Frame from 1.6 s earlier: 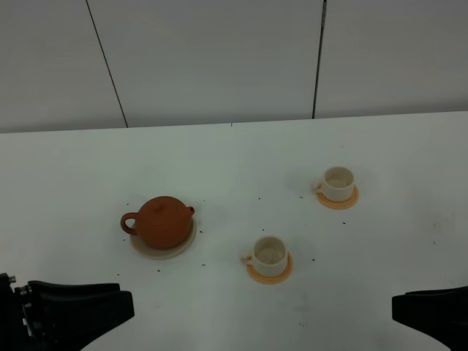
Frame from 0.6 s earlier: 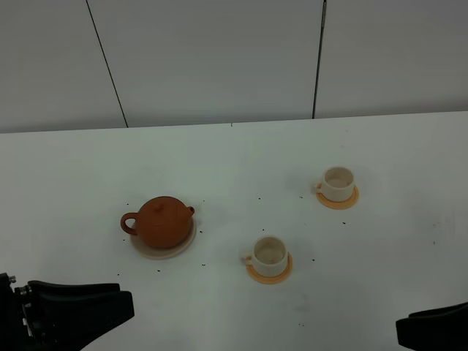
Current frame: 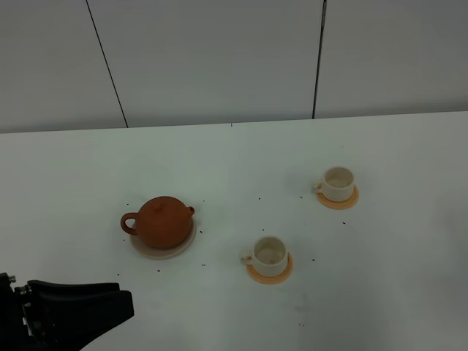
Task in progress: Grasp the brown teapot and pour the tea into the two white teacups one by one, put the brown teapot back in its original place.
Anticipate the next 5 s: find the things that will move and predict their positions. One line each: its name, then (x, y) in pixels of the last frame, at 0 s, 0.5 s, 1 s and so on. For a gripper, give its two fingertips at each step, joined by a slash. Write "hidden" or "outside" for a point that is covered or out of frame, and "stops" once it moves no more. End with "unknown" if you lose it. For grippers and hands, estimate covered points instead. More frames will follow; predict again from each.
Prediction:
left gripper: (132, 303)/(119, 292) (132, 301)/(118, 290) (131, 299)/(117, 287) (131, 299)/(117, 287) (130, 298)/(116, 286) (105, 251)/(89, 238) (88, 196)/(72, 189) (109, 192)/(97, 184) (135, 198)/(130, 187) (161, 203)/(162, 190) (154, 205)/(157, 190)

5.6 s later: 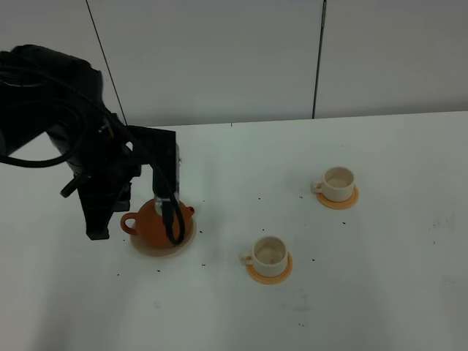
brown teapot: (162, 222) (162, 222) (162, 222) (162, 222) (162, 222) (162, 222) (162, 222) (165, 221) (168, 221) (169, 220) (172, 219)
left gripper: (123, 208)/(126, 194) (113, 208)/(116, 190) (113, 215)/(117, 198) (114, 222)/(119, 205) (121, 224)/(125, 208) (127, 225)/(131, 211) (130, 227)/(134, 215) (135, 224)/(137, 217) (138, 223)/(139, 217) stops

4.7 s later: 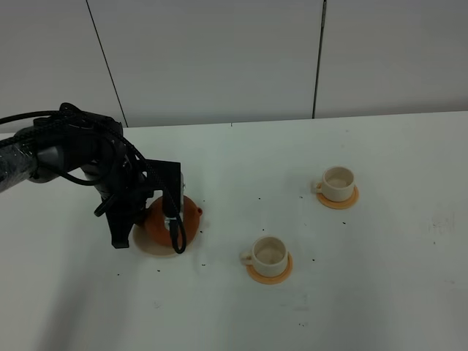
brown teapot: (170, 220) (173, 219) (173, 217) (170, 214) (168, 215) (167, 217) (165, 221) (164, 224) stops
left gripper: (140, 222)/(141, 216) (142, 221)/(143, 215) (142, 221)/(142, 215) (136, 217)/(136, 211) (134, 216)/(134, 210) (133, 218)/(133, 213) (130, 224)/(131, 218) (129, 228)/(130, 221) (128, 231)/(129, 224) (127, 232)/(128, 223) (124, 228)/(127, 213)

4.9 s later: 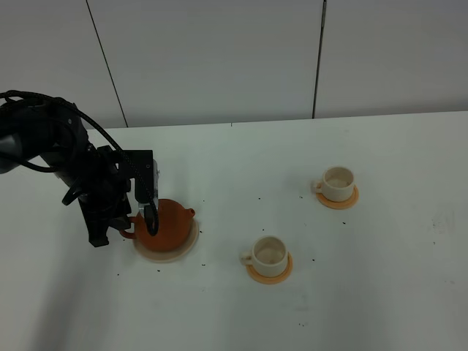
brown teapot: (162, 225) (162, 225) (162, 225) (162, 225) (162, 225) (162, 225) (162, 225) (163, 224) (165, 223) (168, 220) (173, 215)
left gripper: (124, 228)/(127, 213) (128, 229)/(131, 214) (128, 229)/(131, 214) (124, 232)/(127, 216) (126, 229)/(129, 216) (127, 227)/(130, 217) (128, 226)/(130, 219) (129, 224)/(131, 218) (131, 222)/(132, 216) (135, 219)/(136, 213) (141, 217)/(141, 211)

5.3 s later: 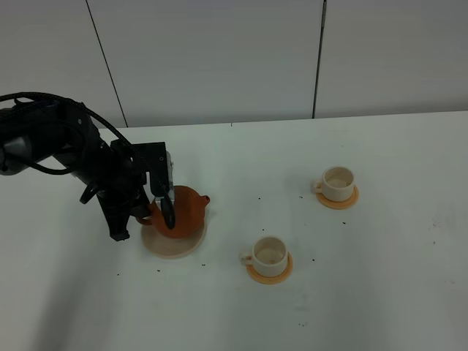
brown teapot: (176, 212) (205, 194) (233, 175) (250, 171) (267, 166) (277, 160) (282, 153) (288, 148) (294, 151) (300, 152) (302, 152)
left gripper: (145, 215)/(145, 209) (174, 199)/(173, 194) (203, 184)/(202, 178) (221, 179)/(221, 174) (240, 174)/(240, 169) (250, 167)/(250, 162) (254, 157)/(254, 153) (259, 150)/(259, 145) (266, 148)/(266, 144) (272, 146)/(272, 141) (276, 141)/(276, 137)

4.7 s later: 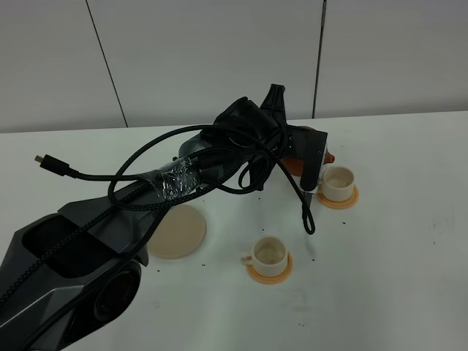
brown teapot: (301, 151) (302, 152) (305, 149) (310, 144) (314, 141) (315, 141) (315, 141) stops
left gripper: (274, 143)/(274, 139) (277, 140)/(277, 136) (282, 136)/(282, 131) (288, 130)/(287, 126) (293, 125)/(292, 121) (296, 124)/(295, 119) (298, 122)/(298, 118) (299, 122)/(298, 117) (300, 122)/(299, 117) (302, 122)/(301, 117) (304, 122)/(303, 118)

